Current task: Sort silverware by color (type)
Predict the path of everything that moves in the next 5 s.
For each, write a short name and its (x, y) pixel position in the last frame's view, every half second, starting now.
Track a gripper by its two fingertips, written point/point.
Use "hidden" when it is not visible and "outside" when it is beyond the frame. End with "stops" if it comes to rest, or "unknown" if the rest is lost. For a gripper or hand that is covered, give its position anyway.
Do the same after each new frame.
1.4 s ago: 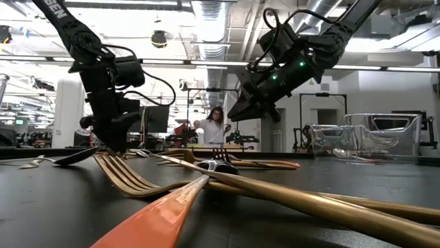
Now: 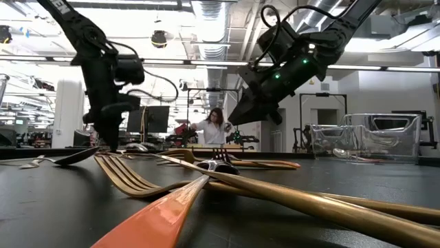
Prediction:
orange-handled silver utensil: (128, 150) (149, 124) (171, 99) (192, 73) (203, 81) (234, 86) (279, 107) (328, 133) (368, 154) (368, 157) (368, 158)
robot's left gripper: (115, 148)/(115, 148) (161, 102)/(161, 101) (183, 82)/(182, 81) (196, 73)/(196, 72) (205, 77)/(205, 77) (203, 89)/(204, 86) (194, 100)/(196, 99) (192, 101)/(195, 100) (190, 105)/(192, 104) (188, 102)/(191, 101) (191, 90)/(193, 88)
robot's right gripper: (228, 119)/(232, 123) (215, 95)/(218, 101) (206, 62)/(210, 73) (204, 44)/(207, 58) (205, 53)/(206, 58) (222, 80)/(222, 80) (310, 80)/(311, 80) (346, 101)/(347, 101) (342, 109)/(353, 107) (305, 89)/(317, 90) (284, 45)/(292, 53)

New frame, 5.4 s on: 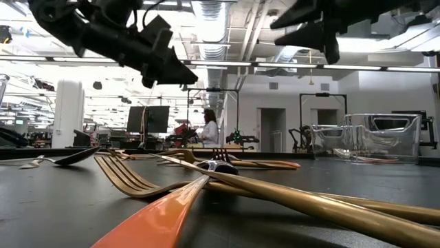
robot's left gripper: (195, 81)/(197, 79) (158, 54)/(160, 52) (105, 56)/(104, 51) (79, 83)/(77, 80) (111, 98)/(112, 98) (129, 113)/(130, 112) (140, 115)/(142, 114) (153, 89)/(154, 87) (158, 57)/(156, 53) (162, 58)/(161, 55) (164, 47)/(163, 44)
robot's right gripper: (270, 27)/(275, 43) (251, 14)/(256, 35) (215, 71)/(229, 89) (217, 92)/(234, 107) (216, 85)/(232, 99) (212, 102)/(226, 110) (233, 108)/(244, 114) (247, 96)/(259, 104) (244, 93)/(253, 102) (245, 95)/(251, 100) (239, 85)/(244, 91)

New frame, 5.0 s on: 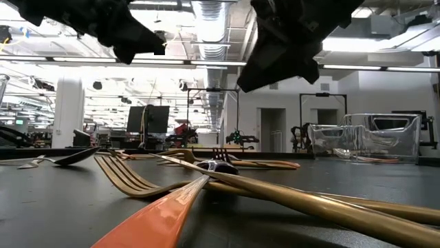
robot's left gripper: (164, 47)/(163, 44) (153, 19)/(150, 14) (136, 3)/outside (109, 1)/(109, 1) (89, 31)/(89, 31) (85, 55)/(83, 54) (98, 58)/(97, 57) (117, 55)/(116, 54) (126, 74)/(126, 74) (129, 104)/(129, 104) (141, 118)/(143, 118)
robot's right gripper: (239, 85)/(244, 91) (231, 51)/(236, 60) (228, 17)/(234, 28) (240, 25)/(247, 37) (227, 51)/(236, 68) (207, 72)/(226, 93) (226, 126)/(236, 129) (194, 121)/(202, 124) (213, 98)/(218, 100) (193, 107)/(199, 112) (198, 111)/(203, 115)

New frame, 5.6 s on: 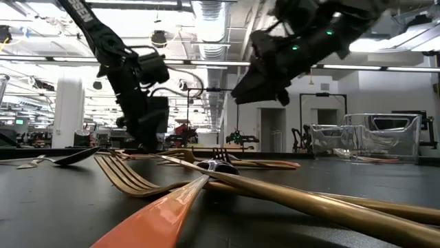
gold fork: (139, 154) (139, 154) (137, 152) (143, 109) (152, 56) (170, 46) (174, 48) (188, 50) (237, 48) hidden hidden
robot's left gripper: (150, 150)/(155, 151) (148, 156)/(151, 157) (148, 155)/(148, 155) (136, 75)/(136, 75) (168, 39)/(168, 39) (182, 25)/(182, 25) (185, 27)/(185, 26) (188, 40)/(187, 35) (187, 75)/(187, 72) (180, 77)/(183, 77) (178, 71)/(181, 71)
robot's right gripper: (232, 95)/(236, 102) (231, 100)/(236, 108) (231, 96)/(236, 104) (232, 105)/(239, 111) (218, 73)/(223, 82) (184, 36)/(192, 50) (172, 42)/(178, 51) (185, 57)/(185, 57) (286, 26)/(286, 26) outside outside

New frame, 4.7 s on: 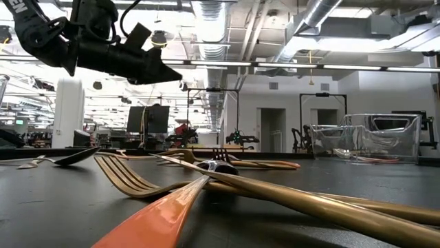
gold fork: (214, 160) (214, 160) (214, 160) (214, 160) (214, 160) (220, 151) (226, 123) (245, 45) (333, 20) hidden hidden
gold fork: (244, 161) (244, 161) (244, 161) (244, 161) (244, 161) (243, 157) (252, 155) (297, 163) (309, 165) stops
orange-handled silver spoon: (260, 161) (260, 161) (260, 161) (260, 161) (260, 161) (261, 159) (264, 157) (270, 161) stops
robot's left gripper: (179, 78)/(182, 77) (178, 71)/(182, 70) (181, 73)/(184, 72) (181, 92)/(182, 91) (175, 90)/(176, 89) (174, 91)/(175, 90) (172, 91)/(172, 89) (162, 88)/(163, 87) (163, 84)/(164, 83) (164, 76)/(166, 76) (168, 59)/(170, 57)
robot's right gripper: outside outside (403, 11)/(404, 33) (221, 91)/(227, 98) (192, 151)/(199, 154) (210, 165)/(213, 165) (205, 115)/(205, 115) (231, 42)/(231, 42) (332, 11)/(332, 11) outside outside

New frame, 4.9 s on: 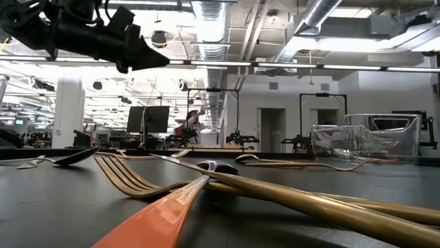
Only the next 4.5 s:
orange-handled silver spoon: (269, 161) (269, 161) (269, 161) (269, 161) (269, 161) (271, 159) (301, 132) (332, 105) (351, 148) (352, 156)
robot's left gripper: (167, 63)/(169, 61) (168, 57)/(170, 55) (171, 55)/(172, 52) (171, 53)/(170, 49) (153, 82)/(153, 79) (146, 92)/(147, 91) (149, 84)/(151, 83) (149, 85)/(150, 84) (141, 100)/(142, 99) (142, 98)/(143, 97)
robot's right gripper: outside outside outside (310, 70)/(319, 79) (251, 133)/(259, 134) (251, 164)/(258, 164) (262, 119)/(262, 119) (321, 101)/(321, 100) (318, 107)/(321, 105) (234, 95)/(238, 97)

